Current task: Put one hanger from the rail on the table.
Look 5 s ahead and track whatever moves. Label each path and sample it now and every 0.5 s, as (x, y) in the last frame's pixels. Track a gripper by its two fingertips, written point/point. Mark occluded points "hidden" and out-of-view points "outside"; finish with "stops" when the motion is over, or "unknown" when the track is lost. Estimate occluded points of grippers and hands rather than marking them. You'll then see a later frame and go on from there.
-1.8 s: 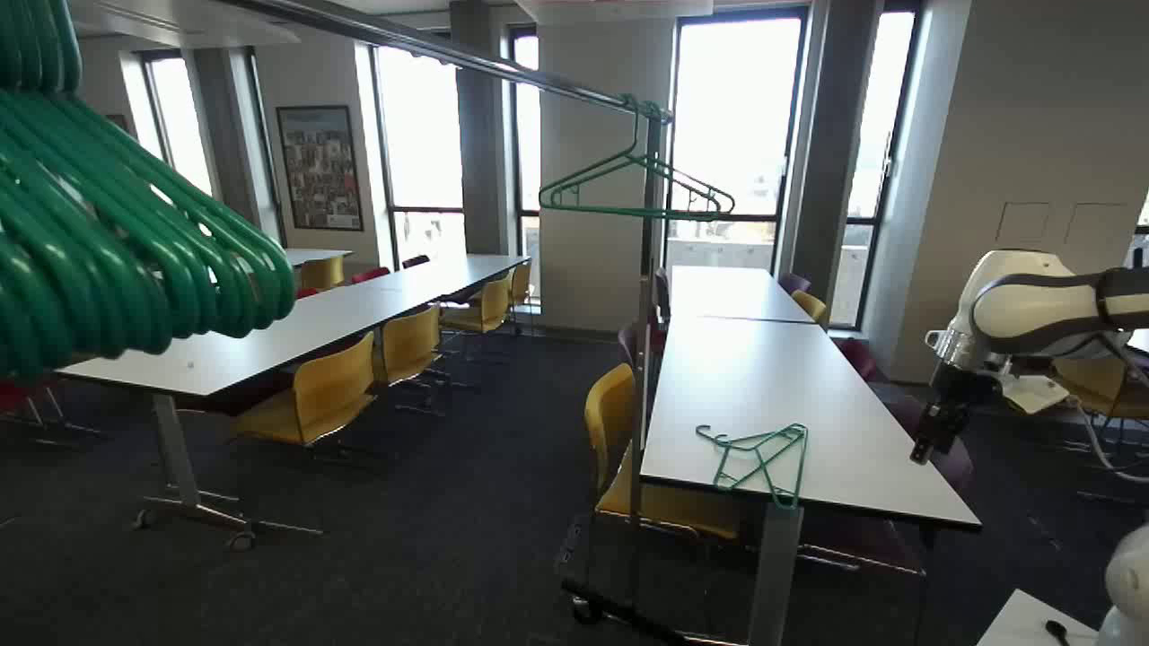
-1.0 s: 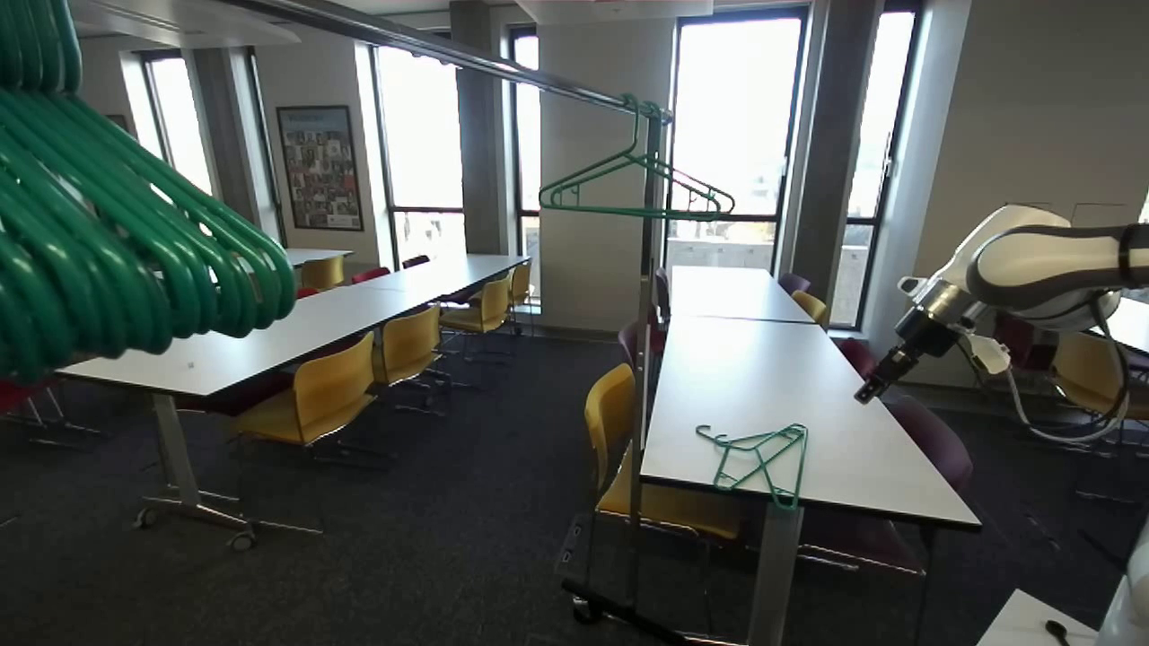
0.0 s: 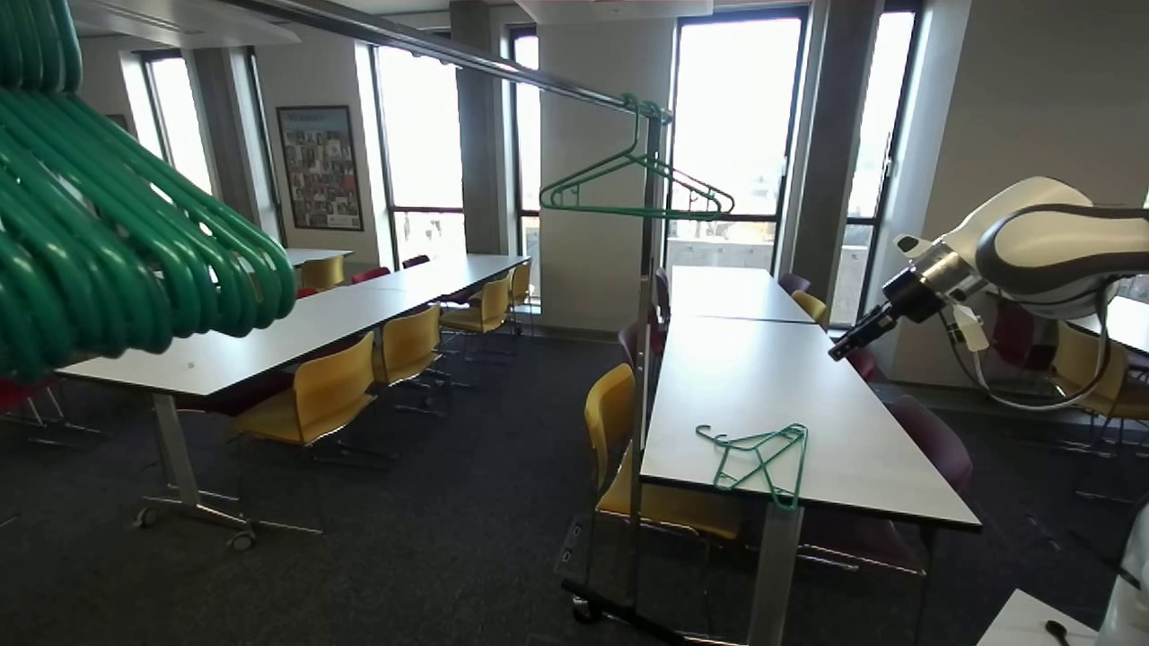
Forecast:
gripper: (838, 345)/(831, 357) (817, 316)/(807, 326) (773, 270)/(759, 276) (748, 254)/(734, 257) (741, 240)/(728, 242) (739, 239)/(726, 241) (731, 235)/(717, 237) (728, 224)/(712, 221) (728, 210)/(713, 209) (720, 211)/(714, 211) (717, 211)/(716, 211)

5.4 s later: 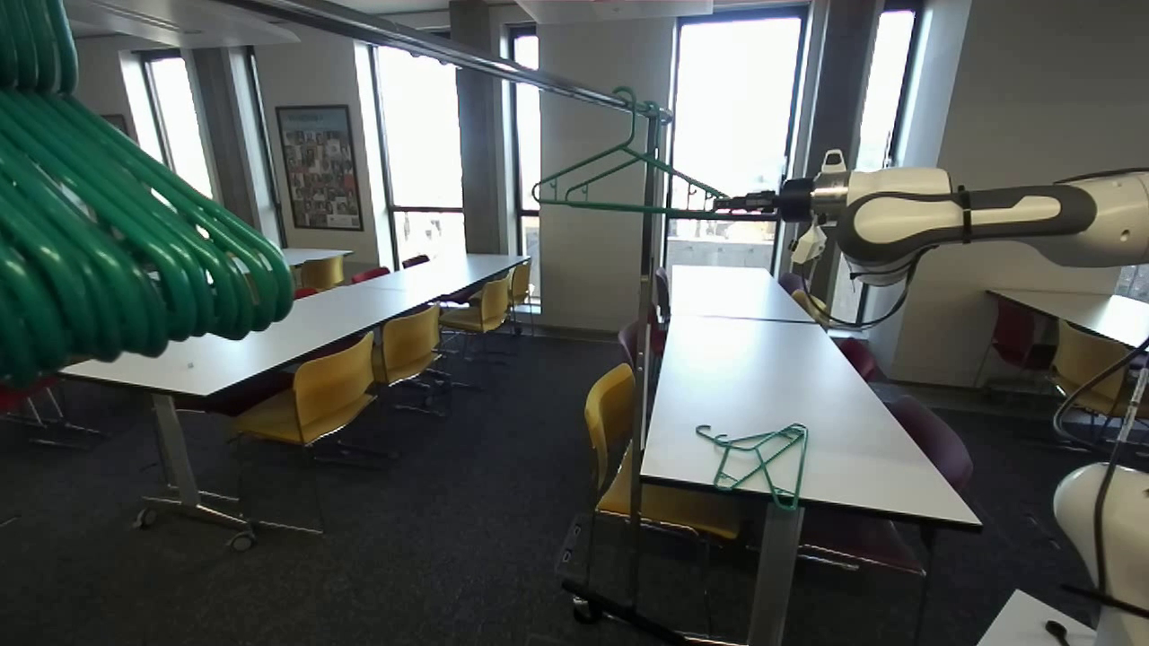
green plastic hanger: (630, 172) (655, 178) (679, 184) (716, 248) (768, 325) (772, 344) (769, 354) (775, 368) (779, 363) (766, 342) (767, 352)
gripper: (715, 203)/(713, 203) (725, 173)/(724, 173) (780, 205)/(778, 205) (814, 255)/(813, 256) (860, 311)/(859, 312) (870, 317)/(869, 318) (827, 317)/(826, 319) (823, 327)/(823, 330) (815, 325)/(816, 328) (806, 308)/(806, 311) (816, 339)/(815, 341)

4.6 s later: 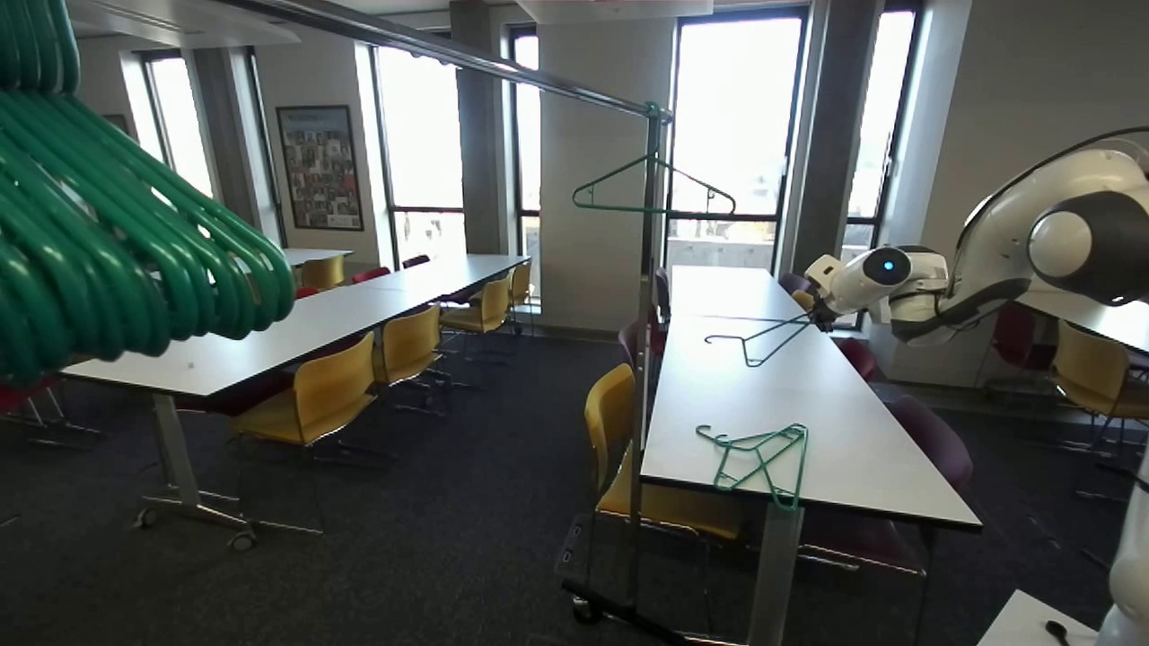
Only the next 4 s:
green plastic hanger: (763, 337) (768, 356) (768, 366) (766, 374) (769, 389) (770, 415) (768, 431) stops
gripper: (809, 313)/(809, 316) (816, 341)/(815, 343) (815, 342)/(815, 345) (810, 355)/(810, 357) (816, 375)/(815, 378) (828, 380)/(825, 399) (832, 396)/(824, 427) (796, 440)/(784, 468) (765, 483)/(746, 501)

